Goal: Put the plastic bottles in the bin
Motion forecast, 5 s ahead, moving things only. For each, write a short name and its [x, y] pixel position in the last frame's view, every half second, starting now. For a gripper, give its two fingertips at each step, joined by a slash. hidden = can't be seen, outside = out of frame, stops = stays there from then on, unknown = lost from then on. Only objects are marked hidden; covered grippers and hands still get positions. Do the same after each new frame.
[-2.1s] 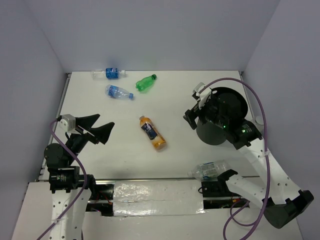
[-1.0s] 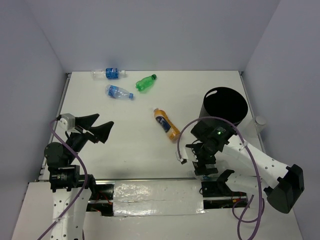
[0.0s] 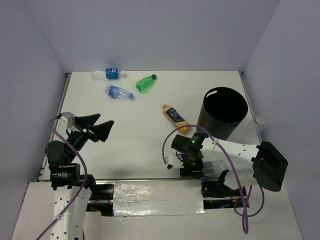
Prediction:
orange juice bottle: [177, 119] [176, 119] [176, 119] [176, 119] [176, 120] [172, 123] [182, 94] [207, 73] [218, 84] [219, 98] [227, 105]
clear bottle with pale label: [209, 170] [197, 112] [229, 85] [217, 108] [214, 111] [214, 112] [214, 112] [213, 113] [214, 115] hidden hidden
robot's left gripper: [99, 114]/[112, 120] [119, 121]/[129, 123] [142, 127]/[155, 125] [159, 120]/[173, 114] [165, 115]/[178, 108] [167, 119]/[177, 115] [176, 88]/[184, 88] [208, 65]/[213, 69] [221, 74]/[226, 79] [214, 84]/[224, 91] [190, 64]/[202, 73]
robot's right gripper: [198, 178]/[196, 166] [185, 113]/[190, 99] [220, 77]/[234, 70] [221, 90]/[236, 80] [214, 107]/[226, 96] [216, 113]/[227, 102] [218, 115]/[231, 102] [217, 116]/[232, 104] [218, 115]/[233, 104] [223, 115]/[240, 108] [234, 117]/[254, 113]

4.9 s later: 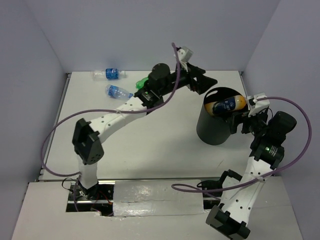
orange juice bottle: [226, 105] [227, 107] [227, 107] [227, 107] [227, 107] [226, 111] [226, 110] [230, 112] [233, 115] hidden hidden
clear unlabelled bottle: [255, 127] [255, 127] [255, 127] [255, 127] [255, 127] [267, 97] [228, 88] [224, 99] [221, 109] [220, 111] [220, 111]
robot's left gripper: [204, 71]/[216, 80] [156, 74]/[169, 80] [139, 96]/[152, 104] [131, 106]/[145, 115] [127, 108]/[141, 117] [125, 112]/[139, 121] [125, 112]/[139, 122] [125, 112]/[139, 122] [125, 112]/[139, 119] [122, 102]/[133, 92] [117, 97]/[123, 83]
robot's right gripper: [229, 117]/[248, 111] [250, 119]/[270, 119] [251, 122]/[269, 122] [254, 119]/[272, 120] [248, 124]/[262, 125] [264, 94]/[286, 92] [222, 87]/[237, 80] [218, 103]/[234, 98] [218, 98]/[236, 88] [200, 119]/[209, 105] [199, 120]/[208, 104]

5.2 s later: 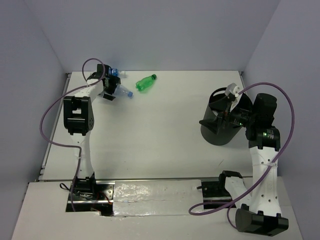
small clear bottle with blue cap: [119, 90] [119, 91] [170, 75] [210, 84] [224, 96] [223, 104] [223, 109] stops
robot's left gripper: [114, 97]/[119, 84] [113, 94]/[117, 87] [165, 68]/[169, 67] [212, 78]/[215, 81] [224, 88]/[230, 94] [216, 83]/[226, 92] [136, 68]/[150, 70] [108, 98]/[124, 99] [96, 98]/[114, 97] [93, 98]/[109, 95] [91, 98]/[107, 95]
robot's right gripper: [199, 120]/[208, 104] [200, 119]/[209, 104] [207, 116]/[221, 100] [214, 113]/[235, 95] [213, 114]/[234, 97] [213, 112]/[232, 95] [198, 91]/[211, 78] [150, 68]/[164, 70] [144, 70]/[157, 76] [139, 77]/[150, 84] [135, 78]/[143, 87]

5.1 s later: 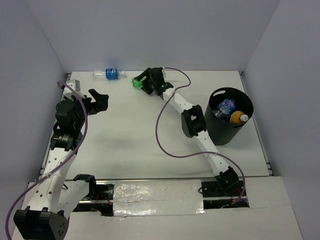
green bottle: [142, 81] [144, 82] [153, 91] [159, 99] [158, 102] [186, 88] [229, 89] [229, 98] [223, 107] stops
robot's left gripper: [91, 98]/[107, 95] [89, 97]/[104, 93] [88, 97]/[104, 93] [91, 97]/[106, 93] [92, 97]/[107, 94] [92, 97]/[107, 94] [95, 97]/[110, 94] [97, 97]/[112, 95] [99, 97]/[113, 96] [104, 97]/[113, 85] [107, 88]/[108, 74]
robot's right gripper: [135, 79]/[142, 88] [136, 81]/[141, 88] [147, 90]/[153, 96] [156, 108]/[164, 110] [157, 115]/[165, 111] [186, 105]/[195, 95] [227, 110]/[240, 104] [228, 110]/[239, 103] [225, 112]/[241, 101] [190, 135]/[194, 122] [190, 130]/[197, 114]

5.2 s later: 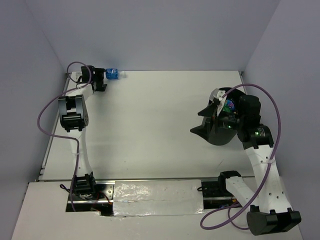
blue-labelled bottle with white cap: [109, 74] [109, 72] [116, 67] [166, 63] [209, 71] [229, 86] [233, 92] [231, 94] [230, 97] stops
robot's left gripper: [106, 85]/[105, 71] [104, 77]/[102, 67] [109, 75]/[108, 69] [162, 47]/[163, 44] [207, 65]/[208, 66] [226, 84]/[231, 84] [223, 84]/[233, 87] [202, 68]/[214, 71] [158, 66]/[172, 70] [128, 101]/[142, 111] [124, 118]/[138, 129]
robot's right gripper: [190, 129]/[197, 113] [191, 126]/[200, 111] [192, 126]/[201, 110] [202, 118]/[217, 102] [218, 115]/[242, 95] [217, 118]/[240, 100] [216, 120]/[238, 102] [215, 121]/[236, 104] [203, 121]/[218, 106] [200, 111]/[214, 103] [201, 109]/[216, 103]

